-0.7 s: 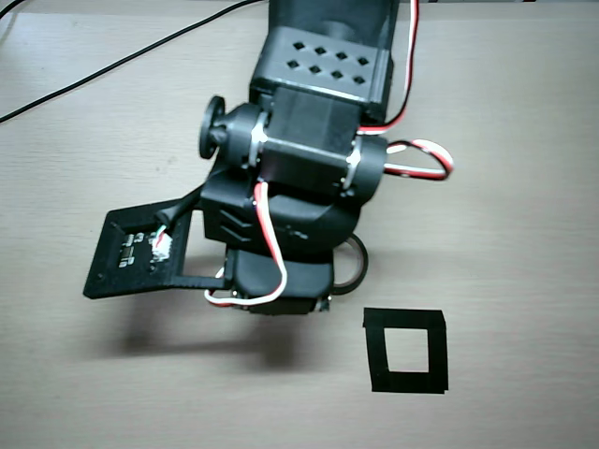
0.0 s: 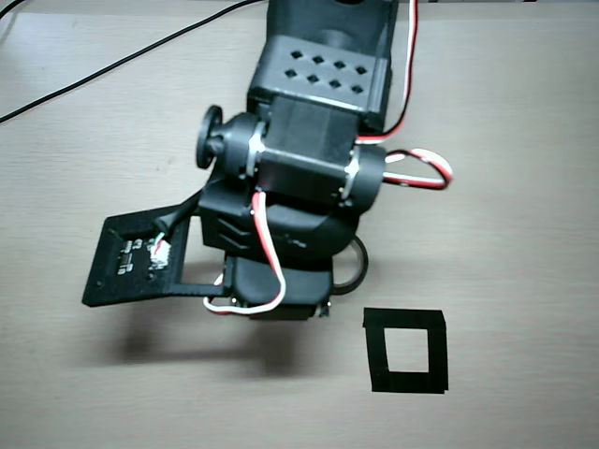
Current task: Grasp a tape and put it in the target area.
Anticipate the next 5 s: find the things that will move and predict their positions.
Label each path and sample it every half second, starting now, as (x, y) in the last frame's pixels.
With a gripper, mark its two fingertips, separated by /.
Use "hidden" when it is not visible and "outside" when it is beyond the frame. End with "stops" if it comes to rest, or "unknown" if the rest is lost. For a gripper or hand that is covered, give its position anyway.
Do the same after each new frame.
black tape roll: (337, 262) (337, 262) (337, 262) (337, 262) (337, 262) (343, 272) (351, 284) (359, 297) hidden hidden hidden
black robot gripper: (285, 271)/(300, 271) (285, 271)/(300, 271) (285, 270)/(300, 270) (293, 264)/(319, 253) (320, 248)/(346, 228) (336, 256)/(358, 236) (349, 269)/(367, 252) (362, 282)/(375, 268) (397, 325)/(410, 312) (413, 346)/(427, 331) (403, 347)/(420, 330)

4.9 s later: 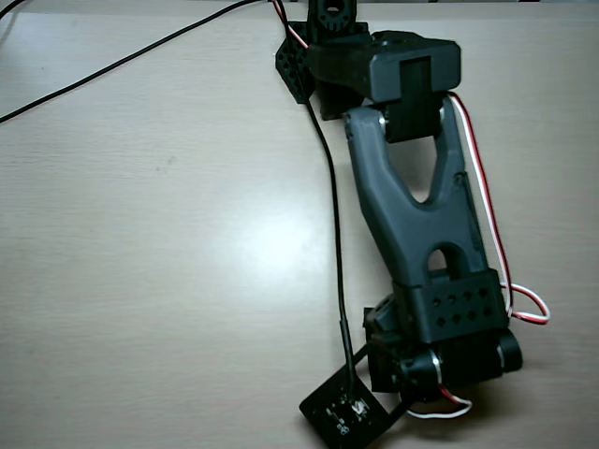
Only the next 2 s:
black robot gripper: (412, 346)/(428, 329) (369, 350)/(390, 335) (327, 355)/(353, 340) (282, 329)/(312, 321) (243, 318)/(273, 314)

